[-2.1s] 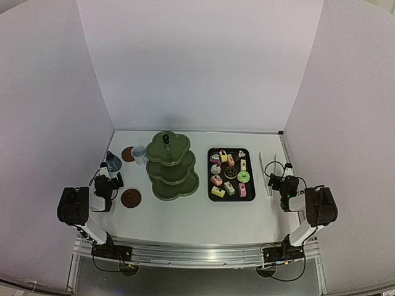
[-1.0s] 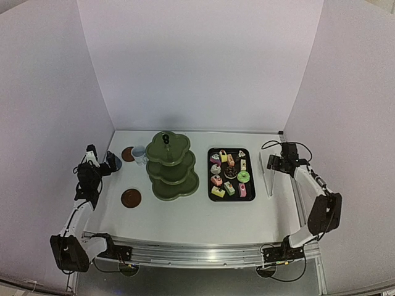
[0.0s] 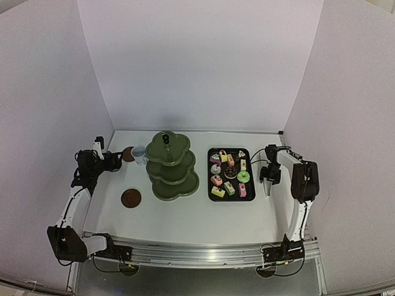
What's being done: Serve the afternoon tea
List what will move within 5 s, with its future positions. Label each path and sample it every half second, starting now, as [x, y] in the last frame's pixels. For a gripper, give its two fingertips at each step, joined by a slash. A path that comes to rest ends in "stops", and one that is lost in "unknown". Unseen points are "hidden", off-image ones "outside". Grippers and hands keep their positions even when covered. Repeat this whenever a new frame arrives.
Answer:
white serving tongs: [267, 174] [268, 173] [267, 155] [259, 156] [253, 162] [251, 179] [250, 193] [252, 198] [251, 196] [250, 193] [243, 185]
pink cake slice: [242, 190] [242, 190] [242, 190] [242, 190] [242, 190] [242, 190] [242, 190] [242, 190] [241, 187] [240, 183] [231, 173]
left gripper: [109, 152]/[123, 152] [109, 152]/[123, 152] [110, 151]/[123, 150] [110, 150]/[124, 150] [110, 150]/[125, 149] [110, 149]/[125, 150] [110, 149]/[126, 151] [110, 149]/[126, 151] [110, 150]/[126, 152] [110, 151]/[125, 153] [114, 154]/[129, 161]
right gripper: [261, 181]/[274, 184] [264, 178]/[273, 181] [264, 163]/[272, 165] [257, 164]/[266, 164] [253, 170]/[262, 168] [251, 188]/[261, 185] [251, 201]/[261, 198] [250, 205]/[261, 202] [250, 204]/[259, 201] [250, 200]/[258, 197] [244, 192]/[252, 189]

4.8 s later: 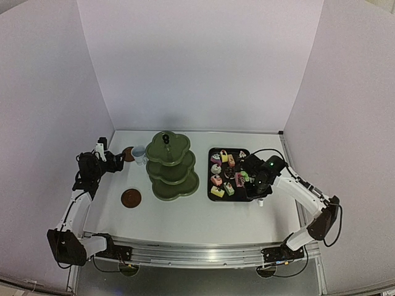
white serving tongs: [249, 191] [231, 173] [217, 174] [208, 176] [204, 177] [202, 178] [204, 179] [206, 180] [218, 183] [236, 187] [242, 194]
pink cake slice: [239, 179] [216, 160] [202, 164] [194, 168] hidden hidden hidden hidden hidden hidden hidden
left gripper: [110, 152]/[125, 154] [120, 160]/[135, 176] [132, 174]/[140, 193] [138, 182]/[143, 202] stops
right gripper: [249, 197]/[257, 195] [234, 182]/[241, 178] [221, 182]/[226, 177] [210, 183]/[215, 178] [205, 183]/[211, 178] [204, 185]/[210, 179] [205, 186]/[212, 180] [207, 188]/[214, 181] [219, 192]/[227, 185] [237, 197]/[246, 191] [243, 204]/[251, 198]

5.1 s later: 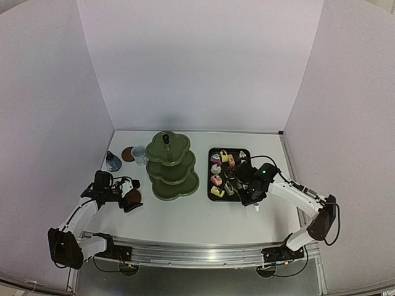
white serving tongs: [242, 195] [242, 198] [241, 198] [242, 189] [221, 190] [208, 188] [204, 187] [205, 186] [210, 187] [221, 191] [235, 196]
green cake slice: [229, 188] [229, 188] [229, 188] [229, 178] [205, 181] [193, 180] [190, 179] stops
right gripper: [244, 205]/[252, 199] [244, 207]/[252, 201] [242, 206]/[249, 201] [246, 202]/[253, 197] [227, 201]/[233, 195] [212, 196]/[217, 190] [208, 195]/[213, 189] [209, 195]/[215, 188] [213, 196]/[220, 189] [225, 200]/[231, 192] [241, 204]/[245, 196]

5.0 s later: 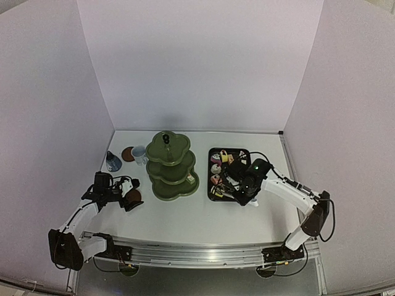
white serving tongs: [236, 197] [239, 194] [236, 195] [234, 195] [232, 195] [226, 196] [219, 197] [204, 194] [196, 192] stops
yellow cake slice: [218, 192] [218, 192] [218, 192] [218, 192] [215, 191] [206, 192] [197, 192] [185, 189] [179, 187] stops
right gripper: [242, 205]/[246, 196] [246, 202]/[249, 194] [243, 202]/[247, 194] [242, 201]/[245, 194] [240, 202]/[244, 195] [236, 204]/[239, 197] [230, 206]/[234, 199] [214, 203]/[217, 195] [204, 201]/[207, 194] stops

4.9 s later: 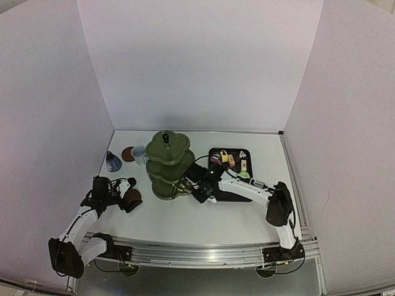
white serving tongs: [195, 192] [203, 194] [226, 181] [242, 173] [244, 174] [242, 177] [242, 178] [242, 177] [227, 198] [190, 207] [173, 202]
chocolate donut: [230, 173] hidden [230, 173] [230, 173] [230, 173] [230, 173] [229, 173] [228, 171] [206, 190] [168, 199] [153, 192]
left gripper: [136, 181]/[143, 202] [136, 182]/[143, 202] [136, 181]/[143, 202] [123, 181]/[135, 185] [115, 179]/[130, 179] [115, 179]/[130, 179] [115, 179]/[130, 179] [115, 179]/[130, 179] [115, 174]/[131, 179] [115, 171]/[130, 179] [114, 171]/[130, 180]
right gripper: [201, 202]/[206, 193] [210, 203]/[215, 195] [231, 193]/[238, 185] [244, 184]/[253, 179] [245, 183]/[255, 178] [245, 184]/[254, 179] [245, 185]/[253, 180] [247, 186]/[254, 181] [236, 208]/[241, 201] [201, 218]/[205, 209] [183, 214]/[187, 206]

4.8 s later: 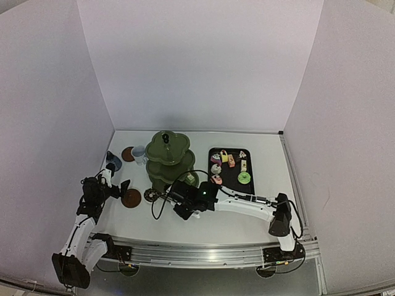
white serving tongs: [173, 205] [173, 199] [172, 193] [170, 189] [170, 187] [170, 186] [170, 186] [170, 187] [172, 193] [181, 203] [215, 191]
chocolate donut: [151, 195] [154, 188] [157, 181] [158, 178] hidden hidden hidden hidden hidden hidden hidden
right gripper: [185, 216]/[188, 208] [180, 211]/[185, 203] [176, 205]/[182, 198] [174, 202]/[180, 195] [173, 201]/[179, 194] [173, 200]/[179, 193] [172, 199]/[180, 192] [172, 200]/[181, 193] [176, 206]/[185, 198] [191, 215]/[197, 207] [219, 203]/[228, 197]

